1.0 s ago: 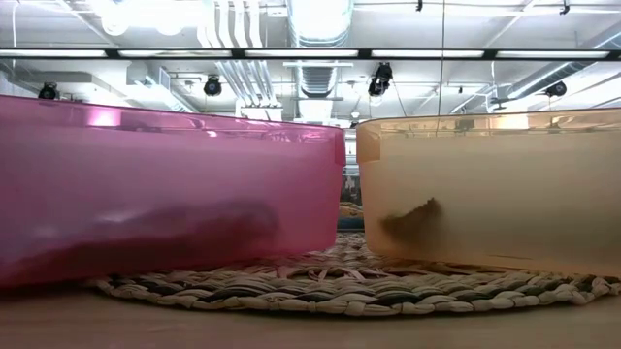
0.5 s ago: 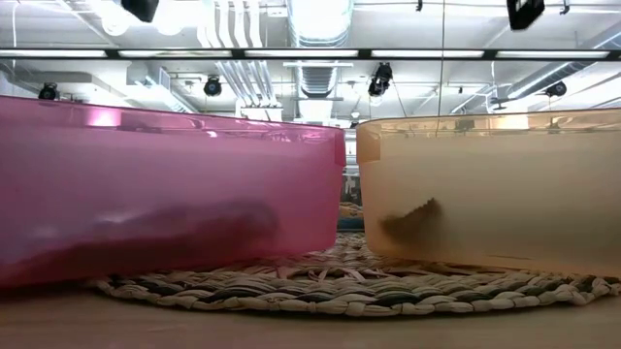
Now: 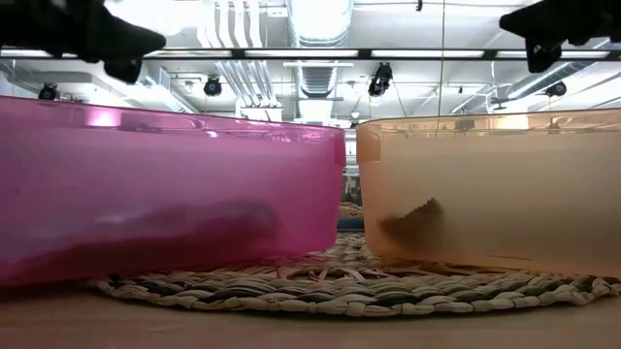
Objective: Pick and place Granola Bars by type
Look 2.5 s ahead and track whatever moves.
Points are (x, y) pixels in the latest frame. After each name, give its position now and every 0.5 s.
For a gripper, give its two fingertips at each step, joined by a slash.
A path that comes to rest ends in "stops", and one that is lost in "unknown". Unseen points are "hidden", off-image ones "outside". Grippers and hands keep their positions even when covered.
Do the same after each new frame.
robot's left gripper: (170, 32)/(170, 31) (155, 50)/(155, 49) (151, 57)/(150, 57) (135, 59)/(134, 58) (151, 81)/(151, 80) (153, 78)/(152, 78)
robot's right gripper: (498, 22)/(498, 22) (501, 52)/(501, 52) (493, 55)/(493, 55) (505, 51)/(505, 51) (504, 68)/(504, 69) (502, 70)/(502, 70)

